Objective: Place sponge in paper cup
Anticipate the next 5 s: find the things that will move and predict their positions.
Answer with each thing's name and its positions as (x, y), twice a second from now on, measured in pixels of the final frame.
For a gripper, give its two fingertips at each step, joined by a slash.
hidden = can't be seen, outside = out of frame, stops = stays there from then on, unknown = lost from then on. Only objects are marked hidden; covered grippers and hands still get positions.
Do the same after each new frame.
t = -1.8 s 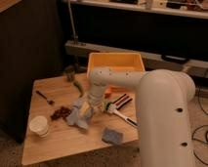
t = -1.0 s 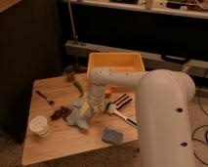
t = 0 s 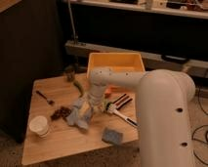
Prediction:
blue-gray sponge: (112, 136) (112, 136) (112, 136) (112, 136) (112, 136) (112, 136) (112, 136) (112, 136) (112, 136) (115, 137) (110, 140)
robot's right gripper: (82, 115)/(99, 109) (82, 116)/(100, 109) (86, 125)/(105, 114) (87, 125)/(106, 115) (96, 132)/(111, 117) (94, 138)/(107, 121) (97, 141)/(109, 124) (99, 143)/(111, 126) (100, 142)/(110, 128) (104, 137)/(106, 134) (102, 133)/(103, 132)

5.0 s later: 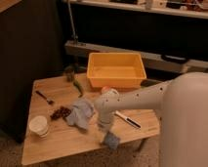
blue-gray sponge: (110, 140) (95, 127) (74, 103) (51, 87) (40, 85) (37, 88) (35, 90) (33, 96) (31, 106) (31, 114) (34, 118)
robot's right gripper: (102, 133)/(103, 132) (83, 115)/(84, 114) (65, 94)/(65, 93) (42, 77)/(43, 76) (32, 78)/(33, 77) (34, 79)/(35, 78) (29, 82)/(29, 81) (22, 91)/(23, 90) (19, 100)/(20, 99) (21, 110)/(22, 109) (26, 112)/(26, 110)

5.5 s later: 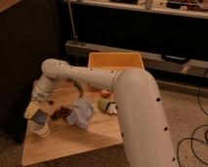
blue-gray sponge: (38, 117) (37, 116) (35, 115) (31, 115) (33, 118) (35, 121) (37, 121) (38, 121) (39, 121) (40, 121) (27, 126)
robot's right gripper: (28, 111)/(28, 110) (27, 110)/(27, 109) (24, 109)/(25, 108) (20, 110)/(21, 109) (22, 113)/(22, 112) (24, 115)/(24, 114) (26, 115)/(26, 114) (26, 114)/(26, 113) (26, 119)/(28, 111) (27, 123)/(29, 107) (27, 122)/(30, 106)

